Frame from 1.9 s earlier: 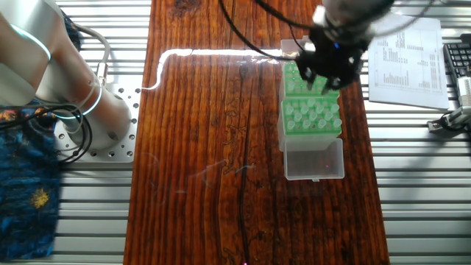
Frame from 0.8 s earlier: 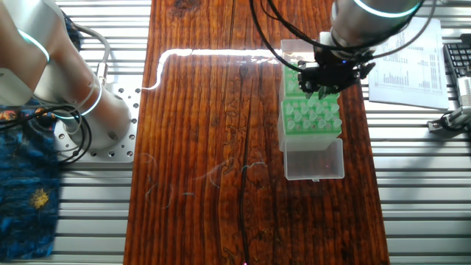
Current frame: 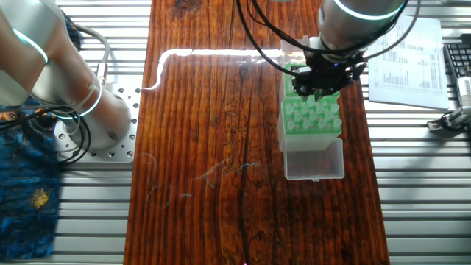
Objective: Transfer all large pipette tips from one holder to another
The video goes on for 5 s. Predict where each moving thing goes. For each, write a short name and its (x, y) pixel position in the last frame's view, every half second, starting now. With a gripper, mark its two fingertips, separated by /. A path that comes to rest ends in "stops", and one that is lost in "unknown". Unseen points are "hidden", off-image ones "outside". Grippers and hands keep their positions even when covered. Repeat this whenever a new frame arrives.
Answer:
gripper: (306, 99)/(314, 99) (305, 100)/(314, 100) (305, 102)/(313, 102) (305, 102)/(313, 102) (307, 102)/(311, 102) (307, 102)/(311, 101) (308, 101)/(312, 101) (311, 100)/(315, 100) (311, 100)/(315, 100) (313, 97)/(318, 97) (314, 93)/(319, 93)

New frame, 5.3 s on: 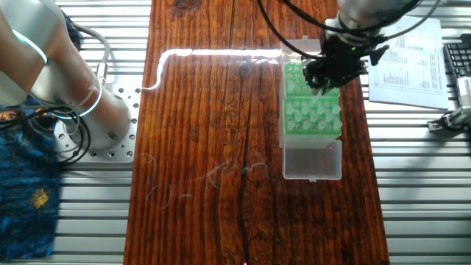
large clear pipette tip: (312, 102) (315, 100) (316, 97) (318, 94) (321, 89) (322, 83) (324, 78) (326, 72) (327, 67) (327, 64) (327, 62)
gripper: (316, 91)/(320, 91) (320, 88)/(325, 88) (321, 84)/(325, 84) (324, 80)/(329, 80) (329, 73)/(333, 73) (331, 68)/(335, 68) (334, 58)/(339, 59) (333, 56)/(338, 57) (334, 51)/(339, 52) (334, 46)/(338, 47) (335, 46)/(339, 47)

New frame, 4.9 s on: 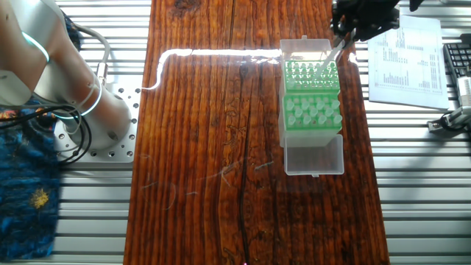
large clear pipette tip: (327, 61) (324, 65) (324, 65) (322, 63) (318, 66) (319, 66) (318, 66) stops
gripper: (335, 45)/(340, 46) (331, 49)/(336, 50) (331, 48)/(335, 49) (329, 47)/(333, 48) (326, 50)/(330, 51) (325, 49)/(330, 50) (325, 49)/(330, 50) (325, 49)/(330, 50) (325, 50)/(329, 51) (325, 50)/(329, 51) (326, 53)/(331, 54)

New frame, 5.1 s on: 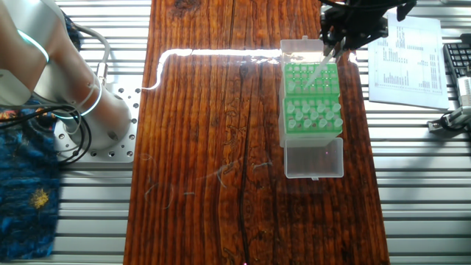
large clear pipette tip: (318, 70) (317, 71) (316, 72) (313, 77) (305, 89) stops
gripper: (326, 53)/(331, 54) (325, 55)/(329, 56) (321, 56)/(326, 57) (318, 60)/(323, 61) (316, 60)/(326, 62) (320, 82)/(329, 83) (322, 94)/(331, 96) (327, 99)/(336, 102) (339, 101)/(347, 105) (338, 101)/(346, 106) (335, 101)/(343, 105)

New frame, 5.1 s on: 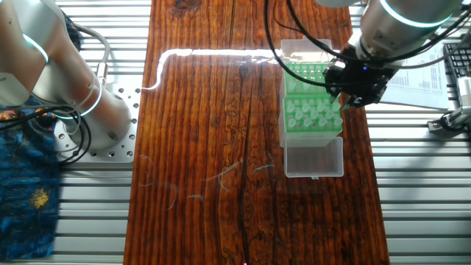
large clear pipette tip: (333, 111) (333, 111) (333, 111) (333, 110) (333, 109) (335, 106) (338, 102) (342, 95) (342, 83) (343, 72) (340, 64)
gripper: (334, 101)/(342, 106) (332, 104)/(340, 108) (332, 104)/(339, 108) (335, 105)/(338, 107) (336, 101)/(340, 103) (338, 98)/(341, 100) (345, 90)/(348, 92) (349, 78)/(353, 80) (351, 64)/(355, 65) (349, 53)/(353, 55) (347, 45)/(351, 47)

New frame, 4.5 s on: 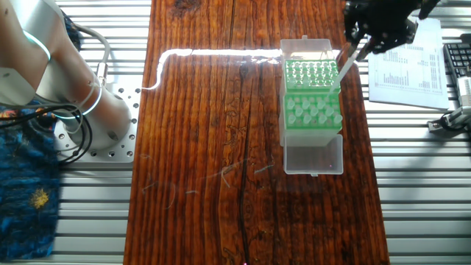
large clear pipette tip: (343, 72) (340, 64) (340, 62) (339, 60) (336, 60) (333, 60) (329, 66) (327, 69) (320, 82) stops
gripper: (349, 52)/(353, 54) (347, 45)/(351, 47) (347, 42)/(351, 44) (345, 42)/(349, 43) (339, 41)/(342, 43) (338, 45)/(342, 47) (335, 49)/(339, 51) (331, 53)/(335, 55) (329, 55)/(338, 59) (325, 77)/(334, 81) (331, 91)/(339, 95)

